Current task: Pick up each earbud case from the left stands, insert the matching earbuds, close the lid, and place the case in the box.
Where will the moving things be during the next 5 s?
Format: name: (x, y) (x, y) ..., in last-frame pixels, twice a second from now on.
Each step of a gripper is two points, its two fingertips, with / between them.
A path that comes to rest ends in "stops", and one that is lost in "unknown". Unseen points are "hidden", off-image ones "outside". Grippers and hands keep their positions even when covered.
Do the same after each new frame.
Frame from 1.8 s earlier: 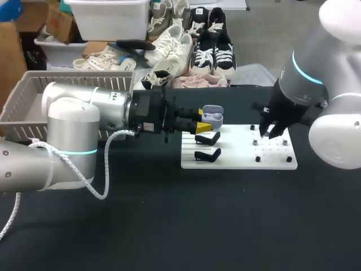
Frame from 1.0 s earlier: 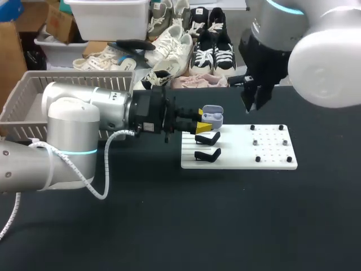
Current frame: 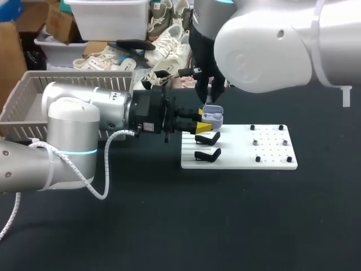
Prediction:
lavender earbud: (208, 100) (205, 101) (204, 103) (209, 108) (209, 112) (209, 111) (209, 112) (210, 113) (209, 113) stops
robot's right gripper: (205, 101)/(211, 100) (205, 99)/(211, 98) (202, 103)/(207, 101) (206, 107)/(211, 106) (206, 111)/(211, 109) (206, 111)/(211, 109) (206, 112)/(212, 110) (207, 113)/(212, 111) (206, 113)/(211, 112) (205, 115)/(210, 113) (201, 114)/(212, 110)

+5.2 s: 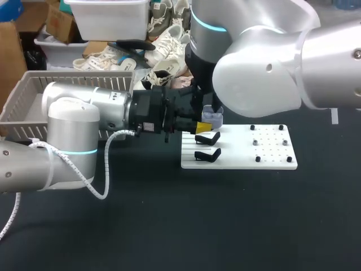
lavender earbud case: (213, 117) (213, 117) (213, 117) (213, 117) (213, 117) (213, 117) (213, 117) (212, 118) (197, 109) (152, 94) (118, 91)
robot's left gripper: (211, 118)/(210, 126) (211, 118)/(210, 126) (211, 118)/(210, 126) (211, 118)/(210, 126) (211, 118)/(210, 126) (211, 118)/(210, 126) (211, 119)/(210, 126) (211, 118)/(210, 126) (200, 108)/(200, 115) (147, 92)/(149, 98) (101, 89)/(106, 94)
robot's right gripper: (201, 114)/(213, 110) (208, 97)/(234, 89) (217, 100)/(251, 91) (217, 104)/(251, 98) (217, 93)/(252, 86) (215, 96)/(248, 89) (214, 104)/(247, 97) (215, 104)/(248, 97) (232, 102)/(263, 90) (234, 107)/(263, 95) (234, 107)/(263, 94)

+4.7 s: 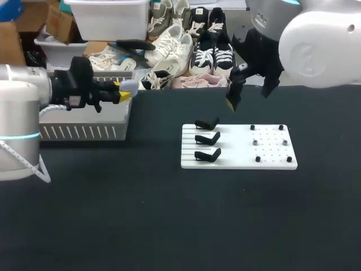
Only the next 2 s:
lavender earbud case: (129, 89) (111, 93) (96, 97) (92, 103) hidden
robot's left gripper: (126, 89)/(129, 95) (96, 94)/(101, 99) (86, 88)/(96, 96) (106, 82)/(120, 100) (124, 92)/(136, 112)

